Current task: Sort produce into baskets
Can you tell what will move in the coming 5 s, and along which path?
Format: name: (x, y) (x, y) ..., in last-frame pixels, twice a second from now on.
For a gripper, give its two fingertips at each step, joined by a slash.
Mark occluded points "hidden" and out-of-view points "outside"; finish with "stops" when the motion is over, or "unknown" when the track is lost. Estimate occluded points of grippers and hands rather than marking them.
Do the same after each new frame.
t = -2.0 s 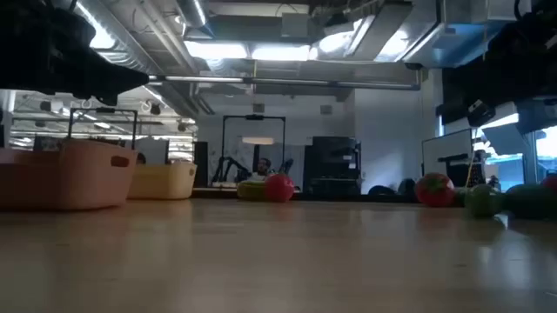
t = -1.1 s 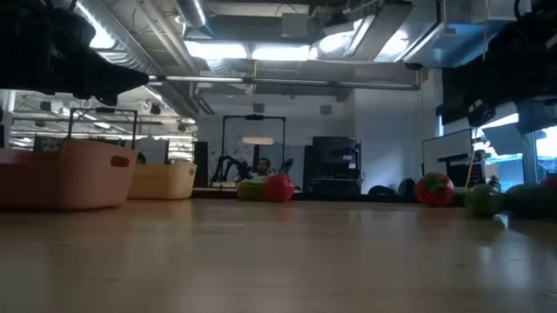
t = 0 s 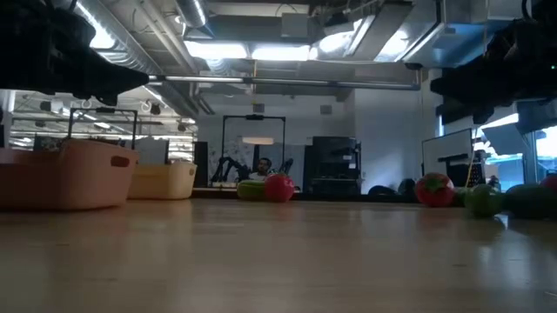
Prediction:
robot's left gripper: (147, 78)/(146, 78) (147, 78)/(146, 78) (146, 37)/(145, 37) (153, 12)/(153, 11) outside outside (278, 34)/(287, 22) (285, 74)/(300, 63) (289, 119)/(305, 112) (288, 136)/(305, 133) (279, 158)/(296, 158)

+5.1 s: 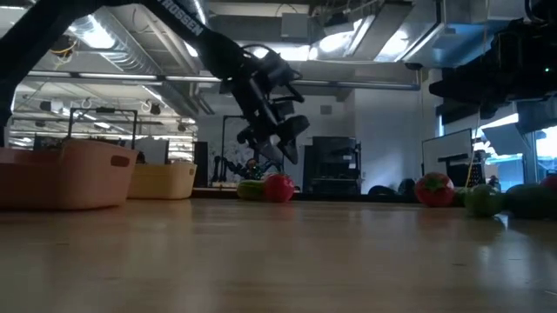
red apple: (278, 188) (278, 188) (275, 188) (275, 188) (276, 187) (275, 188) (274, 188) (273, 179) (261, 131) (231, 100) (199, 108)
robot's left gripper: (279, 163)/(296, 163) (275, 174)/(292, 176) (269, 178)/(285, 181) (278, 172)/(292, 174) (274, 172)/(292, 175) (276, 181)/(291, 187) (272, 188)/(289, 196) (273, 184)/(288, 189) (262, 131)/(276, 135) (227, 92)/(240, 97) (199, 110)/(211, 118)

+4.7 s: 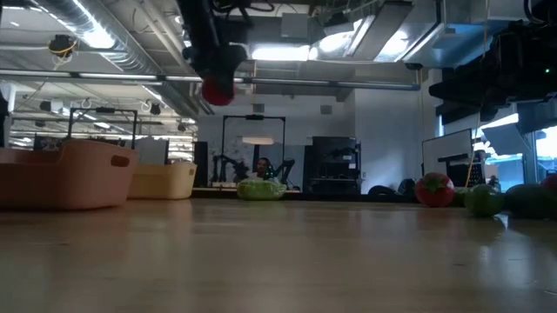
red apple: (218, 90) (186, 120) (162, 144) (153, 159) (149, 167) (148, 170) (149, 179) stops
robot's left gripper: (217, 94)/(229, 99) (183, 124)/(196, 133) (157, 145)/(174, 155) (148, 159)/(165, 170) (147, 165)/(165, 176) (146, 165)/(165, 176) (149, 160)/(168, 172) (189, 123)/(209, 128) (208, 119)/(230, 118) (246, 120)/(263, 112) (254, 143)/(273, 137)

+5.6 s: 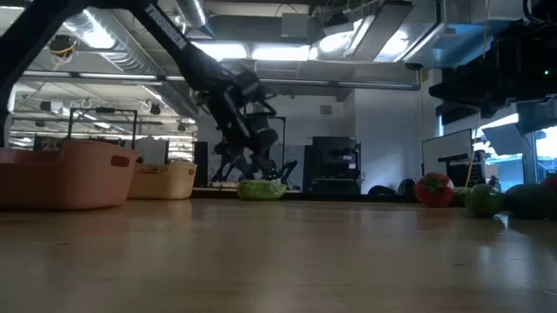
light green bumpy gourd: (261, 190) (262, 185) (264, 181) (253, 152) (225, 86) (207, 70) (177, 86) (138, 102) (77, 124) (64, 157) hidden
robot's left gripper: (251, 175)/(269, 175) (247, 185)/(263, 187) (248, 189)/(255, 190) (244, 149)/(252, 149) (208, 80)/(216, 75) (184, 72)/(191, 65) (160, 83)/(166, 78) (112, 99)/(115, 95) (53, 122)/(56, 122) (40, 145)/(43, 147) (53, 131)/(56, 127)

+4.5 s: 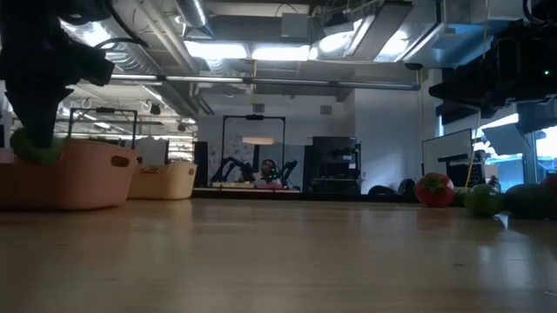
robot's left gripper: (40, 145)/(43, 147) (53, 131)/(56, 127) (155, 82)/(163, 59) (210, 51)/(218, 25) (226, 65)/(233, 45) (227, 70)/(235, 52) (227, 70)/(235, 52) (227, 70)/(235, 51) (227, 70)/(235, 51) (227, 71)/(236, 53) (230, 79)/(238, 62)
robot's right gripper: (430, 95)/(431, 97) (430, 95)/(431, 96) (430, 93)/(431, 95) (431, 89)/(431, 90) (424, 88)/(433, 91) (408, 108)/(423, 98) (418, 167)/(430, 156) (431, 187)/(442, 174) (429, 183)/(440, 170) (440, 180)/(451, 169) (441, 188)/(452, 176)

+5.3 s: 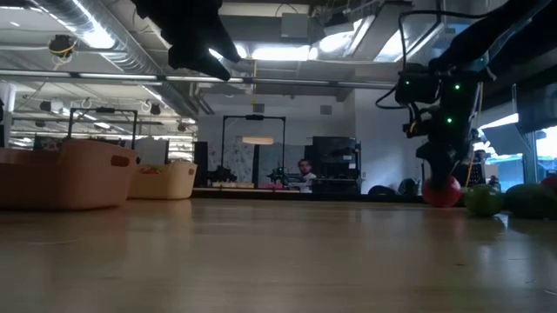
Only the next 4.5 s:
red tomato with green stem: (441, 190) (427, 190) (400, 189) (373, 189) (374, 189) (373, 189) (372, 190) stops
robot's right gripper: (438, 186)/(447, 179) (427, 184)/(432, 180) (402, 179)/(407, 182) (382, 168)/(386, 172) (370, 159)/(376, 163) (362, 153)/(369, 158) (346, 140)/(353, 143) (365, 168)/(372, 165) (367, 170)/(374, 167) (365, 182)/(371, 178)

